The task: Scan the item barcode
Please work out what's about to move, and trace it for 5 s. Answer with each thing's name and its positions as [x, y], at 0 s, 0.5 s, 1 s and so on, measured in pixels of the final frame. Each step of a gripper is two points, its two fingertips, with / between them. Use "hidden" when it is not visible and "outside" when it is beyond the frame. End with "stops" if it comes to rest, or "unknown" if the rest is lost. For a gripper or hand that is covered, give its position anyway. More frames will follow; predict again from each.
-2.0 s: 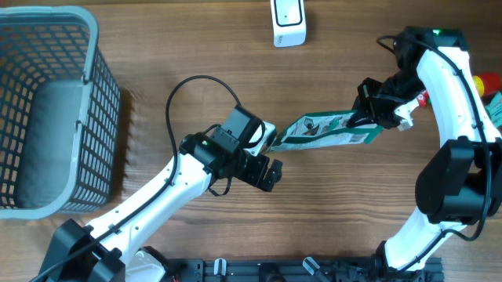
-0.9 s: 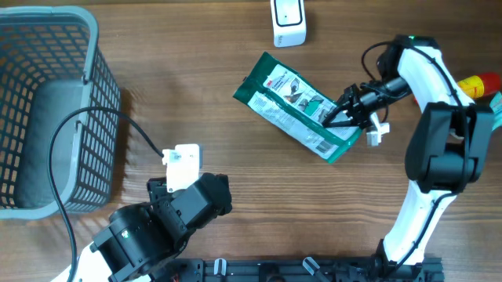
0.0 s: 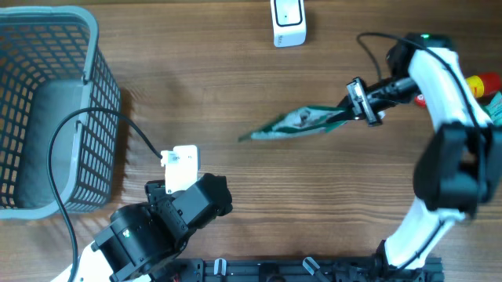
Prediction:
green 3M gloves pouch: [299, 124] [330, 121] [291, 67] [278, 59] [275, 53] [347, 59] [456, 91] [486, 107] [496, 127] hidden hidden
robot's right gripper: [327, 120]/[327, 120] [345, 86]/[345, 86] [298, 39]/[298, 39] [286, 37]/[286, 37] [287, 30]/[287, 30] [366, 27]/[366, 27] outside outside outside [420, 58]/[442, 91] [373, 94]/[408, 104]

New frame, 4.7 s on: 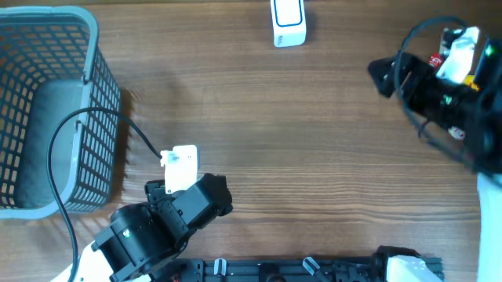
robot's left gripper: [173, 182]/[219, 180] [173, 182]/[219, 180] [173, 182]/[219, 180] [173, 182]/[219, 180] [173, 182]/[219, 180] [177, 167]/[221, 160] [155, 130]/[196, 131] [140, 140]/[180, 141] [148, 148]/[189, 153] stops
robot's right gripper: [371, 67]/[403, 85] [374, 116]/[420, 110] [359, 154]/[410, 133] [351, 147]/[392, 137] [349, 149]/[388, 141] stops

